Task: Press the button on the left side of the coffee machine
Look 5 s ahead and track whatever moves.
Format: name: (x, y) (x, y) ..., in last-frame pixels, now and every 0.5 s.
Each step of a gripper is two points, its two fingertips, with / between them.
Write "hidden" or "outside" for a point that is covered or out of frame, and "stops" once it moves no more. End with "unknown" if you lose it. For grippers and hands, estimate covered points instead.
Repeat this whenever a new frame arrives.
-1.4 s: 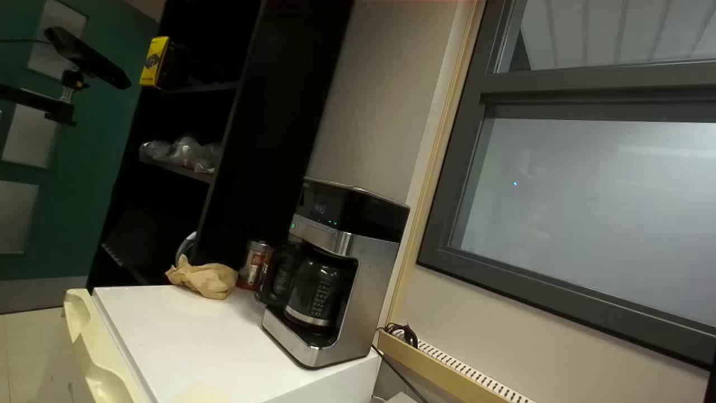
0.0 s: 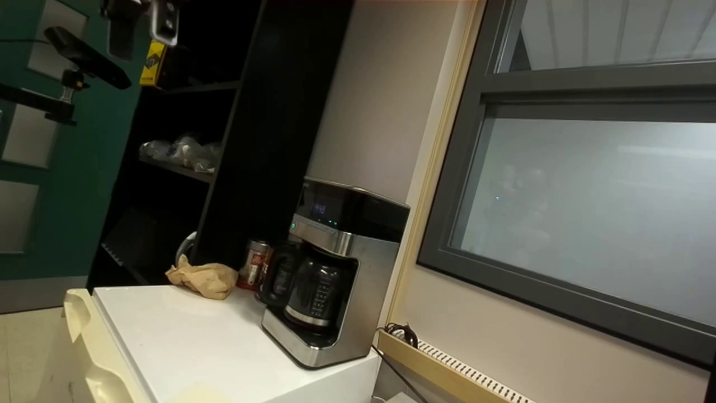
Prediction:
robot gripper: (119, 57)/(166, 44) (160, 148)/(193, 147) (205, 186)/(215, 185) (247, 195)/(252, 192) (255, 211)/(261, 209) (264, 224)/(269, 221) (271, 228)/(276, 226) (277, 228)/(282, 227) (284, 229)/(288, 228) (290, 229)/(293, 229) (291, 230)/(294, 230)

